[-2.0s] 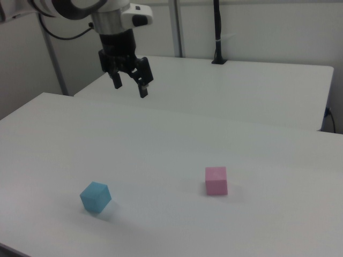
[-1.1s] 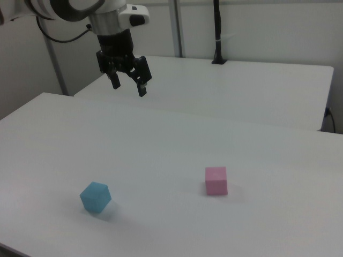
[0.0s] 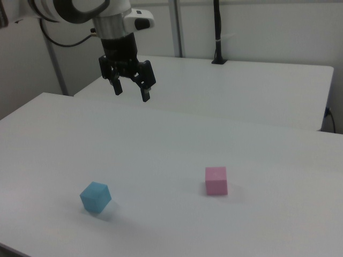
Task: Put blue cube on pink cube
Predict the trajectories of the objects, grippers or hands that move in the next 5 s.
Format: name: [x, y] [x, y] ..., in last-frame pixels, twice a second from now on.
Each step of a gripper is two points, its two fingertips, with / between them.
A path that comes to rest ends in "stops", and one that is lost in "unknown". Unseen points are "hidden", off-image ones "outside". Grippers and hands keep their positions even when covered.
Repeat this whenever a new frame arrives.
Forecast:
blue cube: [96, 197] [96, 197] [96, 197] [96, 197] [96, 197] [96, 197] [96, 197] [96, 197] [96, 197] [121, 181] [151, 161]
gripper: [146, 100]/[120, 94] [145, 101]/[120, 96] [145, 101]/[119, 96] [146, 112]/[118, 107] [130, 141]/[103, 135] [110, 159]/[84, 153] [109, 176]/[85, 171] [113, 190]/[88, 184] [106, 196]/[86, 191] [104, 189]/[90, 185] [139, 156]/[124, 153]

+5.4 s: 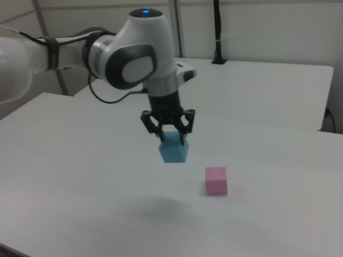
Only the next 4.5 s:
blue cube: [174, 147] [196, 158] [219, 169] [217, 167] [215, 166] [217, 166] stops
gripper: [181, 143]/[163, 143] [219, 159]/[202, 160] [228, 165]/[211, 165] [227, 163]/[210, 163] [224, 162]/[207, 162] [233, 158]/[205, 158] [235, 152]/[206, 151] [208, 124]/[179, 119] [148, 97]/[123, 88] [151, 91]/[125, 84]

